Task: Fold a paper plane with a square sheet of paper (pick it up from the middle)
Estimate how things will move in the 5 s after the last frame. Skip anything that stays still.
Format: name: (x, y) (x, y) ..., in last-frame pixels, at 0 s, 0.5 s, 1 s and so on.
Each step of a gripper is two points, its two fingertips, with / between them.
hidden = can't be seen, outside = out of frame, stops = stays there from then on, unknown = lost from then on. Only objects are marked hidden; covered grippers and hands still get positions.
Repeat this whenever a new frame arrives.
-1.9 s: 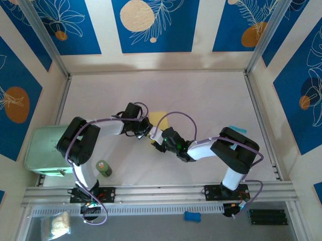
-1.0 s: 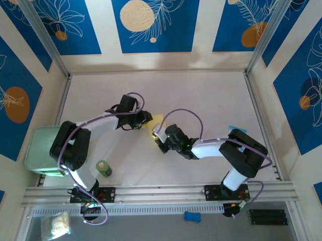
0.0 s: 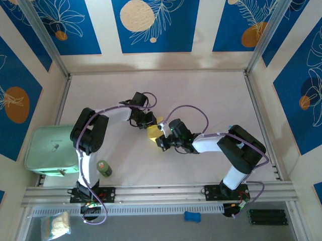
robot's right gripper: (157, 140)/(157, 140) (161, 139)/(161, 139) (163, 136)/(163, 136) stops

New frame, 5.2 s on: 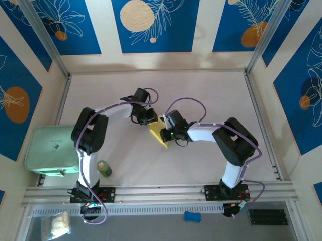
robot's left gripper: (154, 122)/(156, 121) (153, 132)/(155, 130) (157, 132)/(158, 131) (157, 132)/(158, 131) (157, 134)/(158, 133) stops
robot's right gripper: (163, 134)/(163, 134) (163, 134)/(163, 134) (163, 134)/(163, 134) (163, 134)/(163, 134) (163, 134)/(163, 134) (163, 134)/(163, 134) (163, 134)/(163, 134) (165, 126)/(169, 126) (162, 139)/(163, 139) (161, 141)/(162, 141) (163, 142)/(164, 142)

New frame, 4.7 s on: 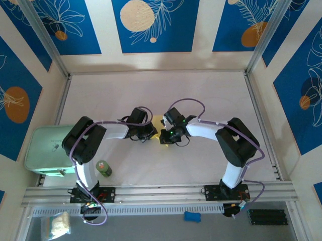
robot's left gripper: (156, 135)/(157, 135) (156, 135)/(157, 135) (156, 135)/(157, 135) (156, 135)/(157, 135) (157, 135)/(157, 135) (157, 135)/(157, 135) (157, 135)/(157, 135) (157, 135)/(158, 135) (159, 129)/(160, 129) (161, 136)/(162, 136) (162, 138)/(162, 137)
robot's right gripper: (162, 142)/(163, 142) (164, 142)/(164, 142) (164, 142)/(164, 142) (165, 143)/(165, 143) (173, 149)/(173, 149) (166, 141)/(167, 141) stops

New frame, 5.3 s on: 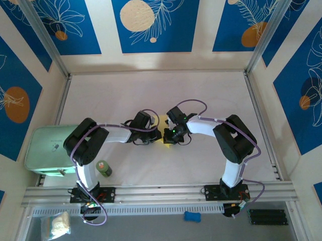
robot's left gripper: (161, 138)/(161, 138) (158, 136)/(158, 136) (148, 129)/(148, 129) (141, 118)/(145, 115) (141, 128)/(147, 124) (149, 133)/(151, 130) (151, 133)/(154, 130) (153, 133)/(155, 131) (155, 131)/(156, 129) (155, 127)/(156, 127) (152, 125)/(153, 125)
robot's right gripper: (166, 143)/(166, 143) (167, 143)/(167, 143) (167, 143)/(167, 143) (161, 133)/(164, 133) (162, 135)/(166, 135) (166, 135)/(169, 136) (166, 135)/(169, 136) (166, 135)/(169, 136) (167, 135)/(169, 136) (166, 135)/(169, 136) (162, 127)/(168, 127)

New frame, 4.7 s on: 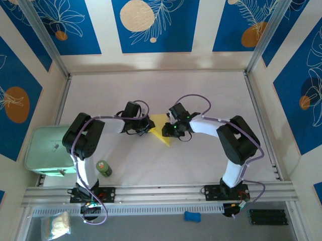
yellow sheet of paper: (160, 128) (155, 126) (153, 128) stops
robot's left gripper: (155, 128)/(155, 127) (151, 126)/(152, 126) (150, 128)/(150, 128) (149, 128)/(151, 127) (139, 126)/(143, 122) (147, 130)/(150, 128) (150, 132)/(153, 129) stops
robot's right gripper: (165, 134)/(169, 134) (161, 134)/(168, 132) (159, 140)/(163, 138) (161, 138)/(162, 137) (161, 137)/(161, 137) (161, 138)/(162, 138) (161, 137)/(161, 137) (160, 138)/(163, 137) (160, 139)/(164, 137) (159, 139)/(164, 137) (160, 136)/(163, 135)

